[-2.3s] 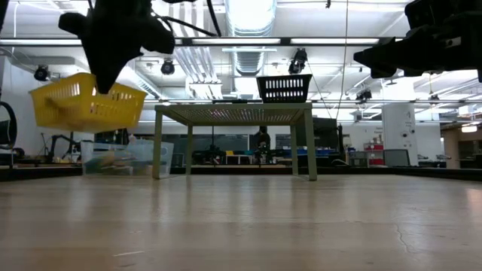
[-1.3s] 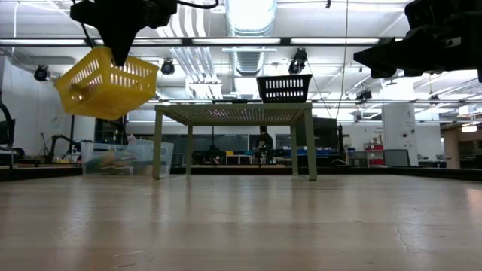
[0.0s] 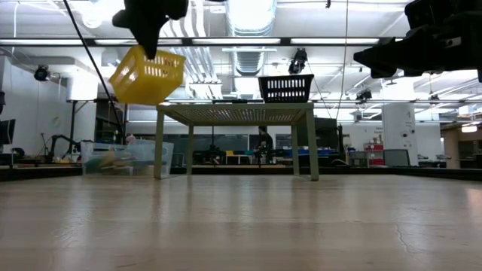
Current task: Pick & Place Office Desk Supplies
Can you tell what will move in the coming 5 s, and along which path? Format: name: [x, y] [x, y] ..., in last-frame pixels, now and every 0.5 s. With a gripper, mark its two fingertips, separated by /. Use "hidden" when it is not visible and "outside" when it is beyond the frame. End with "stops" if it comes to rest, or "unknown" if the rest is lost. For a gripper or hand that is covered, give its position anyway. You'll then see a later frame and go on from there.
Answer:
yellow plastic basket: [148, 75] [175, 74] [202, 72] [222, 73] [228, 78] [232, 85] [235, 91] [235, 93] [233, 93] stops
robot's left gripper: [150, 60]/[151, 60] [157, 66]/[158, 66] [187, 65]/[187, 65] [206, 62]/[205, 62] [212, 71]/[212, 71] [217, 81]/[217, 81] [221, 91]/[221, 91] [220, 94]/[218, 95] [219, 89]/[217, 91] [198, 60]/[199, 60] [168, 55]/[173, 54]

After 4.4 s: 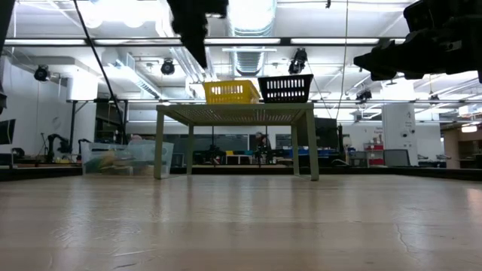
clear plastic bin with supplies: [127, 158] [127, 158] [127, 158] [127, 158] [127, 158] [125, 158] [120, 158] [115, 158] [104, 157] [91, 154] [87, 147]
robot's left gripper: [205, 68]/[205, 69] [175, 54]/[178, 53] [152, 75]/[159, 76] [126, 107]/[131, 116] [136, 115]/[140, 118] [139, 135]/[141, 140] [138, 144]/[140, 150] [133, 148]/[134, 150] [118, 146]/[118, 146] [116, 134]/[116, 133] [105, 104]/[104, 104]

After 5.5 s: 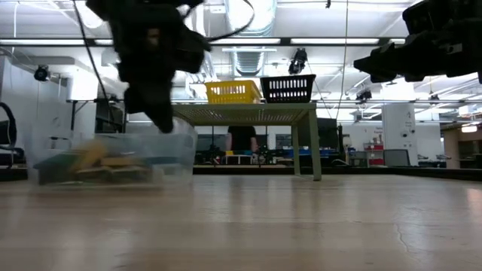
clear plastic bin with supplies: [112, 157] [131, 158] [150, 158] [154, 158] [154, 158] [154, 158] [154, 158] [154, 158] [158, 157] [173, 156] [198, 151]
robot's left gripper: [167, 131]/[168, 130] [212, 110]/[213, 109] [207, 121]/[208, 119] [194, 106]/[199, 99] [147, 91]/[157, 87] [102, 117]/[117, 116] [87, 143]/[106, 142] [94, 152]/[107, 151] [103, 151]/[103, 151] [122, 149]/[122, 149] [151, 141]/[151, 141]

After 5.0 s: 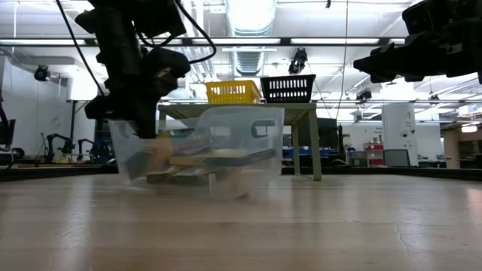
clear plastic bin with supplies: [198, 151] [224, 117] [209, 102] [191, 83] [188, 70] [188, 58] [173, 42] [160, 45] [148, 52] [153, 61] [163, 68]
robot's left gripper: [151, 141]/[151, 141] [173, 131]/[173, 131] [174, 122]/[174, 122] [144, 109]/[144, 109] [137, 91]/[137, 91] [148, 71]/[148, 71] [130, 51]/[130, 51] [116, 47]/[116, 47] [117, 53]/[117, 53] [134, 64]/[134, 64] [139, 69]/[140, 68]

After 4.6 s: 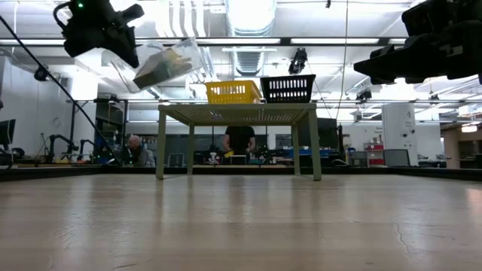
yellow plastic basket: [233, 93] [233, 93] [233, 93] [233, 93] [233, 93] [233, 93] [233, 93] [233, 93] [236, 92] [241, 92] [244, 91]
clear plastic bin with supplies: [154, 63] [165, 69] [165, 69] [166, 69] [163, 75] [165, 79] [173, 82] [175, 83] [181, 83] [186, 83] [189, 83]
robot's left gripper: [137, 66]/[138, 66] [139, 69]/[140, 68] [140, 69]/[141, 68] [140, 69]/[141, 68] [144, 78]/[144, 78] [154, 76]/[155, 76] [169, 75]/[169, 75] [169, 78]/[170, 78] [177, 81]/[177, 81] [183, 79]/[183, 79] [184, 79]/[185, 79]

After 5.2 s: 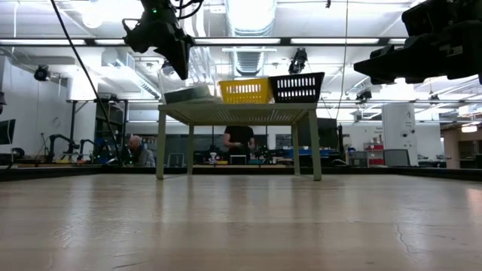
robot's left gripper: [184, 79]/[185, 79] [183, 79]/[186, 79] [184, 79]/[186, 79] [183, 79]/[186, 78] [182, 65]/[185, 64] [174, 41]/[181, 39] [174, 34]/[181, 28] [193, 45]/[199, 42] [223, 39]/[227, 38] [179, 28]/[175, 26] [127, 27]/[120, 27]

